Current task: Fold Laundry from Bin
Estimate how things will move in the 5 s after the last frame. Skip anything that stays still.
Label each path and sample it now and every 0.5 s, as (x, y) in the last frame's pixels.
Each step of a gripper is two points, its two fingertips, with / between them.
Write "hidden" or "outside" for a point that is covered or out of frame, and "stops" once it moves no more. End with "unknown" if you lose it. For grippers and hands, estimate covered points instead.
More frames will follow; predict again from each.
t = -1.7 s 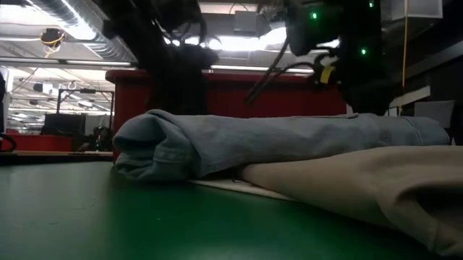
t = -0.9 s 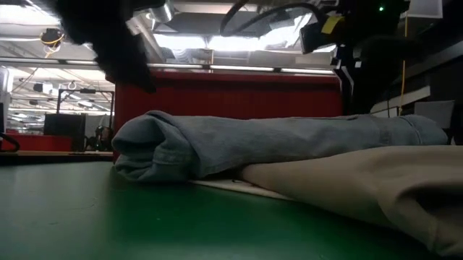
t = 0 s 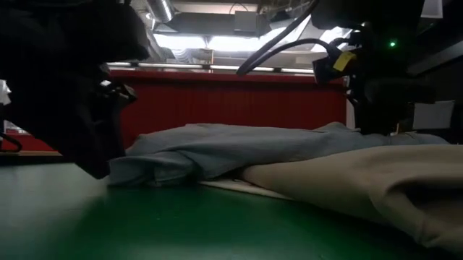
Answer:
light blue jeans: (279, 152) (281, 152) (282, 152) (287, 152) (296, 153) stops
folded khaki pants: (387, 188) (391, 187) (393, 186) (395, 185) (402, 184) stops
left gripper: (99, 178)/(119, 170) (140, 125)/(152, 118) (166, 121)/(176, 114) (143, 176)/(161, 167) (99, 167)/(123, 160) (104, 130)/(125, 128) (131, 138)/(150, 135) (159, 145)/(174, 143) (177, 144)/(190, 142) (187, 137)/(200, 134) (192, 134)/(204, 131)
right gripper: (369, 152)/(381, 152) (359, 137)/(369, 137) (355, 129)/(366, 129) (363, 135)/(377, 135) (362, 133)/(374, 132) (350, 122)/(360, 122) (346, 131)/(357, 131) (342, 141)/(354, 141) (355, 128)/(369, 128) (381, 99)/(397, 99) (398, 88)/(420, 88)

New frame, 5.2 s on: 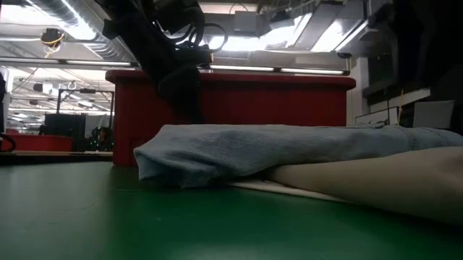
light blue jeans: (298, 152) (298, 152) (295, 155) (281, 153) (268, 151) (257, 150) (266, 151) (276, 149) (291, 135) (312, 119) (341, 103)
folded khaki pants: (405, 183) (405, 183) (407, 181) (393, 187) (379, 192) (367, 196) (363, 198) stops
left gripper: (192, 134)/(204, 131) (192, 134)/(204, 131) (192, 134)/(204, 131) (179, 120)/(190, 117) (167, 105)/(176, 103) (137, 102)/(158, 110) (146, 147)/(162, 132) (156, 178)/(168, 146) (167, 150)/(177, 129) (185, 124)/(193, 111) (217, 104)/(224, 91)
right gripper: (404, 88)/(427, 88) (406, 127)/(425, 137) (407, 165)/(428, 172) (398, 156)/(417, 163) (388, 147)/(406, 155) (381, 139)/(396, 148) (383, 140)/(398, 148) (385, 135)/(398, 144) (387, 107)/(398, 121) (388, 72)/(396, 88) (387, 35)/(394, 49)

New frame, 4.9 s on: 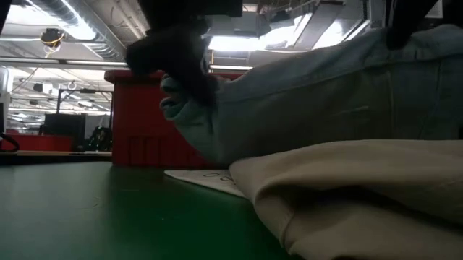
light blue jeans: (336, 104) (361, 99) (386, 93) (404, 86) (409, 76) (418, 65) (402, 72) (383, 74) (364, 82) (342, 99) (325, 112)
folded khaki pants: (363, 198) (363, 198) (363, 198) (352, 198) (326, 199) (323, 199) (325, 198) (323, 190) (315, 185) (299, 185) (289, 186)
left gripper: (208, 107)/(216, 94) (250, 95)/(258, 81) (291, 82)/(300, 67) (320, 71)/(329, 55) (330, 61)/(338, 45) (340, 40)/(348, 25) (318, 60)/(328, 45) (283, 87)/(292, 73) (251, 96)/(261, 83) (223, 79)/(236, 67) (200, 65)/(215, 54)

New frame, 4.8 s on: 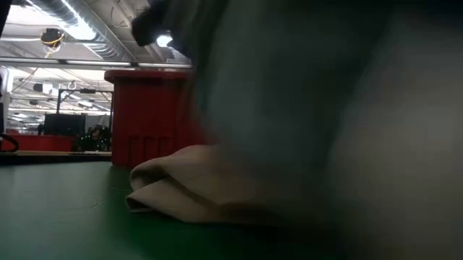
light blue jeans: (329, 108) (318, 118) (306, 128) (338, 130) (380, 130) (380, 130) (382, 128) (383, 118) (383, 124) (383, 124) (379, 152)
folded khaki pants: (289, 186) (289, 186) (289, 186) (301, 186) (315, 186) stops
left gripper: (206, 69)/(221, 58) (190, 59)/(206, 48) (173, 49)/(191, 38) (191, 61)/(230, 53) (217, 79)/(282, 74) (221, 64)/(287, 55) (247, 137)/(273, 126) (245, 144)/(269, 141) (230, 95)/(286, 95) (221, 69)/(300, 45) (251, 117)/(315, 99)
right gripper: outside outside outside outside (428, 20)/(452, 22) (375, 59)/(402, 54) (387, 112)/(412, 112) (391, 119)/(416, 119) (380, 54)/(405, 51) (400, 26)/(423, 23) (404, 21)/(428, 57)

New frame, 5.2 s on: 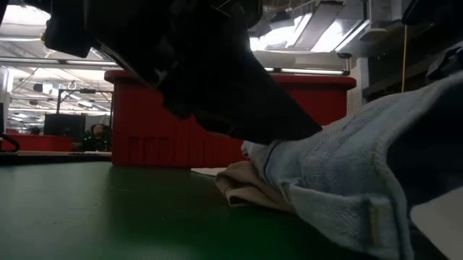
light blue jeans: (376, 166) (378, 157) (380, 149) stops
left gripper: (266, 144)/(320, 131) (231, 69)/(259, 60) (203, 9)/(210, 4) outside outside (179, 22)/(215, 26) (184, 61)/(202, 44) (179, 89)/(195, 64) (176, 106)/(195, 91) (175, 119)/(192, 114) (180, 101)/(188, 98)
right gripper: (404, 22)/(428, 76) (384, 18)/(400, 38) (359, 19)/(369, 12) (319, 32)/(327, 32) (293, 36)/(298, 43) (285, 27)/(289, 43) (283, 27)/(287, 43) (281, 28)/(286, 43) stops

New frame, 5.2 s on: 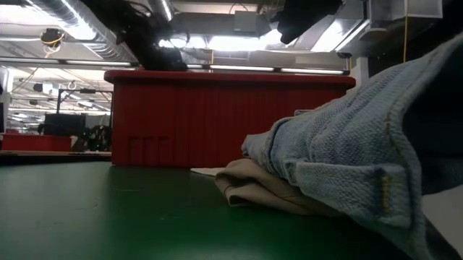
left gripper: (182, 88)/(190, 86) (182, 48)/(188, 45) (161, 32)/(168, 25) (156, 30)/(184, 9) (156, 54)/(187, 36) (156, 84)/(184, 74) (157, 110)/(182, 106) (166, 118)/(178, 115) (168, 96)/(175, 93) (182, 64)/(188, 61) (193, 43)/(198, 39)
right gripper: (278, 28)/(284, 43) (263, 14)/(275, 24) outside (217, 16)/(228, 25) (214, 15)/(237, 21) (211, 13)/(249, 17) (208, 12)/(258, 13) stops

